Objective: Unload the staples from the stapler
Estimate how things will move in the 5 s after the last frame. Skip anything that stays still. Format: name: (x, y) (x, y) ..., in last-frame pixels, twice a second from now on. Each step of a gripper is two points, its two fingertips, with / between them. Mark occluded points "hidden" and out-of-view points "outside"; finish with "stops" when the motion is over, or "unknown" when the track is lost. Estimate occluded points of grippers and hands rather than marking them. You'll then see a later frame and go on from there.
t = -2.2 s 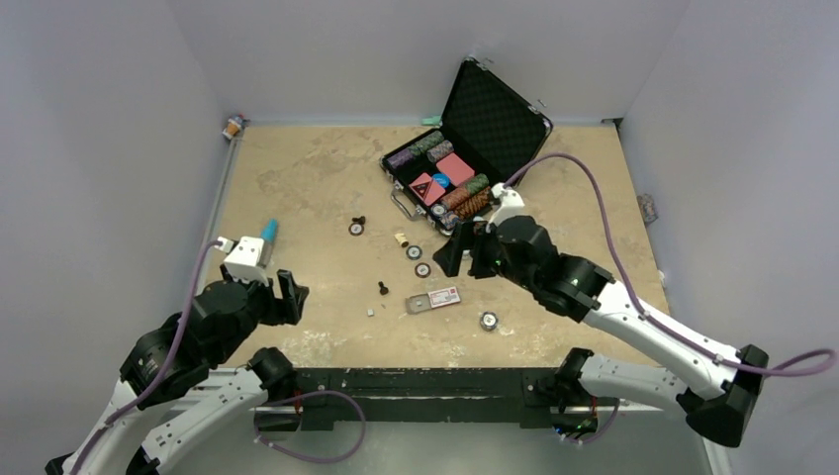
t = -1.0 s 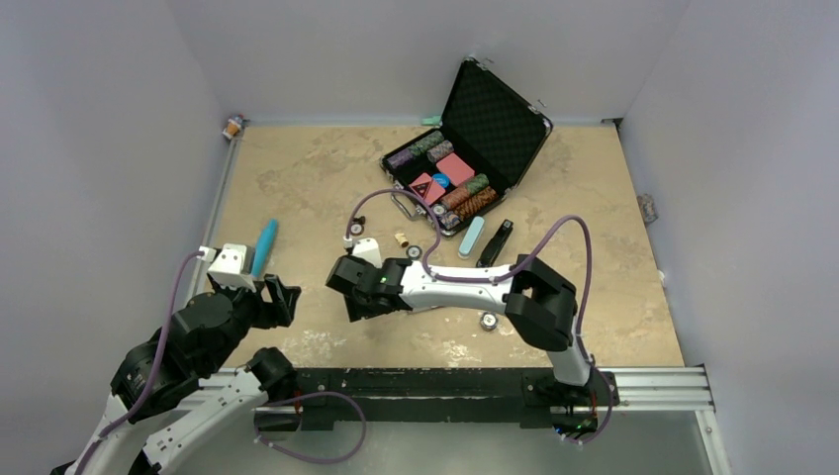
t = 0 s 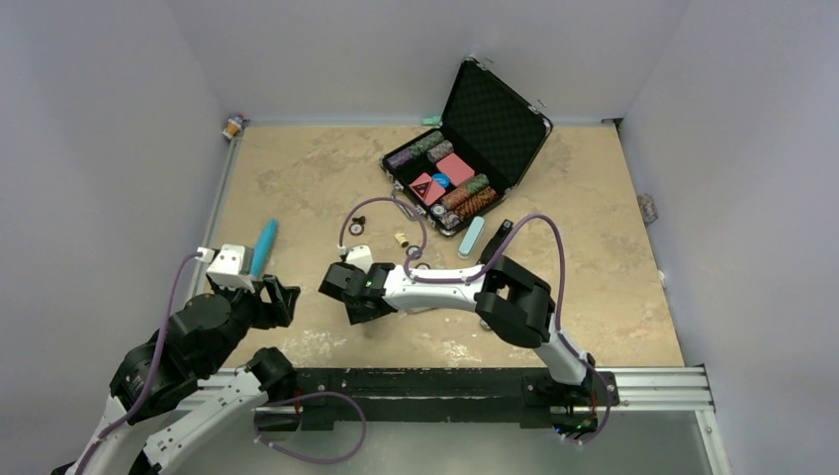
robot's right gripper: (361, 314)/(375, 309) (364, 313)/(375, 309) (368, 311)/(373, 310) (369, 310)/(373, 309) (381, 298)/(385, 297) (415, 303)/(418, 302) (420, 292)/(424, 292) (421, 296)/(425, 296) (421, 296)/(425, 295) (421, 299)/(430, 297) (422, 298)/(433, 296)

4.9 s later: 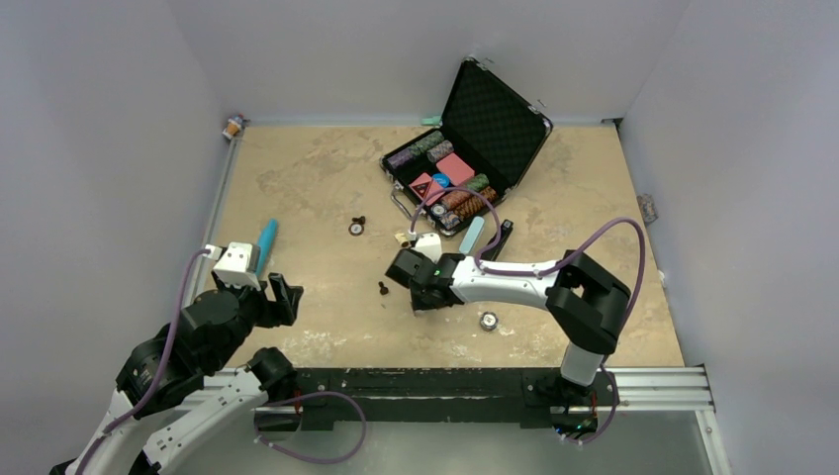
small silver staple strip: hidden (419, 306) (419, 306) (419, 306) (420, 305) (422, 304) (424, 306) (422, 308) (408, 313) (388, 322) (385, 323)
white and red staple box with sliding tray: (435, 302) (435, 302) (435, 302) (435, 302) (436, 301) (437, 301) (438, 303) (437, 307) (423, 315) (404, 324) (401, 324)
robot's left gripper: (267, 282)/(301, 286) (268, 282)/(301, 286) (294, 285)/(325, 289) (369, 294)/(387, 295) (395, 302)/(411, 302) (402, 308)/(416, 307) (410, 308)/(418, 308) (413, 308)/(414, 308) (398, 308)/(398, 308) (368, 322)/(381, 322) (359, 318)/(359, 318)
robot's right gripper: (423, 299)/(434, 297) (416, 282)/(426, 281) (426, 297)/(437, 296) (447, 308)/(461, 308) (455, 312)/(468, 313) (458, 314)/(470, 314) (459, 316)/(472, 316) (459, 318)/(472, 318) (451, 323)/(463, 323) (442, 333)/(448, 333) (440, 337)/(443, 337)

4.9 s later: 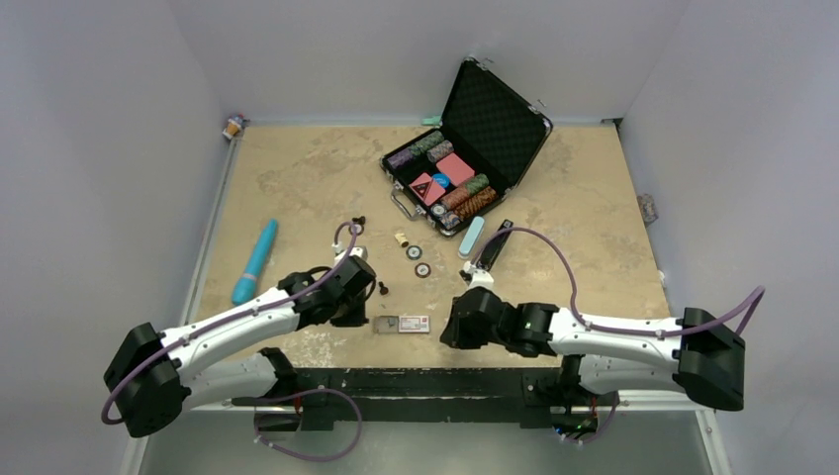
robot's left gripper: (362, 319)/(363, 319) (358, 322)/(358, 322) (368, 320)/(368, 320) (373, 320)/(373, 320) (378, 323)/(378, 323) stops
robot's right gripper: (441, 338)/(444, 338) (437, 333)/(437, 333) (436, 330)/(436, 330) (434, 324)/(434, 324) (432, 321)/(432, 321) (431, 321)/(431, 321) (430, 320)/(430, 320) (427, 319)/(427, 319) (426, 319)/(426, 319) (422, 318)/(422, 318) (418, 318)/(418, 318)

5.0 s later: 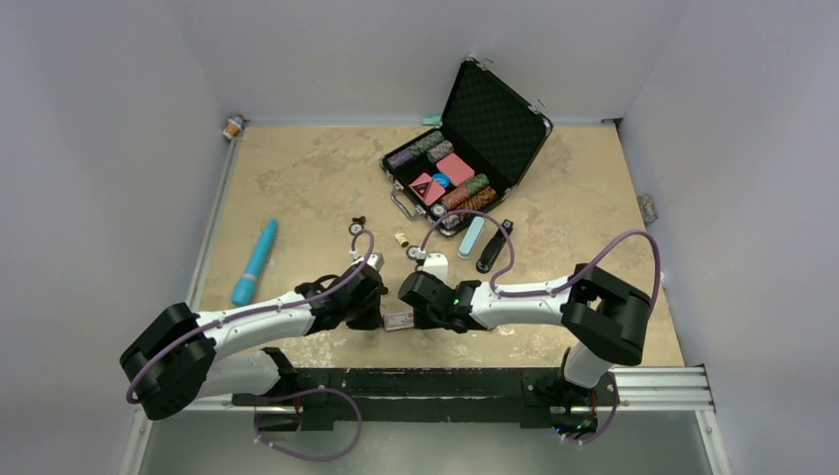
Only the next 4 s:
robot's left gripper: (380, 322)/(380, 322) (380, 322)/(380, 322) (372, 325)/(372, 325) (359, 302)/(359, 302) (318, 288)/(346, 298) (305, 285)/(342, 297) (300, 285)/(337, 297) stops
robot's right gripper: (418, 318)/(418, 318) (415, 317)/(415, 317) (415, 316)/(415, 316) (430, 306)/(430, 306) (439, 284)/(465, 280) (466, 274)/(502, 265) (476, 271)/(512, 263) (517, 270)/(543, 261) (522, 268)/(546, 260)

